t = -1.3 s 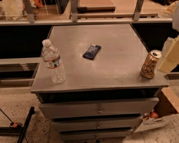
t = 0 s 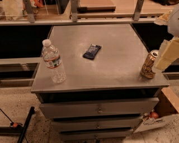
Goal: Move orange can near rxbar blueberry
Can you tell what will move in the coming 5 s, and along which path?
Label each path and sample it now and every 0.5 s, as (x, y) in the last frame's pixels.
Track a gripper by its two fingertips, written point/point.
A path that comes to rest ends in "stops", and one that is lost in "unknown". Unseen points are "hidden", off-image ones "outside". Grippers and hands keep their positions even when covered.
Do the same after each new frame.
orange soda can: (150, 64) (150, 64) (150, 64) (150, 64) (150, 64) (151, 64) (150, 63) (148, 59) (140, 47) (127, 43) (114, 39)
robot gripper with yellow fingers: (154, 70)/(155, 22) (154, 71)/(155, 28) (153, 73)/(156, 33) (152, 73)/(156, 35) (151, 74)/(155, 38) (149, 69)/(152, 48) (148, 65)/(150, 50) (146, 60)/(147, 46) (138, 48)/(139, 35) (125, 44)/(126, 30) (112, 40)/(113, 26)

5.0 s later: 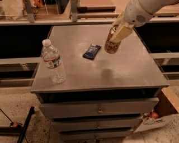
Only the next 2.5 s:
orange soda can: (114, 39) (106, 41) (103, 43) (103, 46) (103, 47) (103, 49)
robot gripper with yellow fingers: (112, 40)/(113, 26) (104, 43)/(105, 28) (100, 45)/(101, 31) (100, 47)/(101, 34) (100, 49)/(101, 35) (100, 50)/(101, 36)

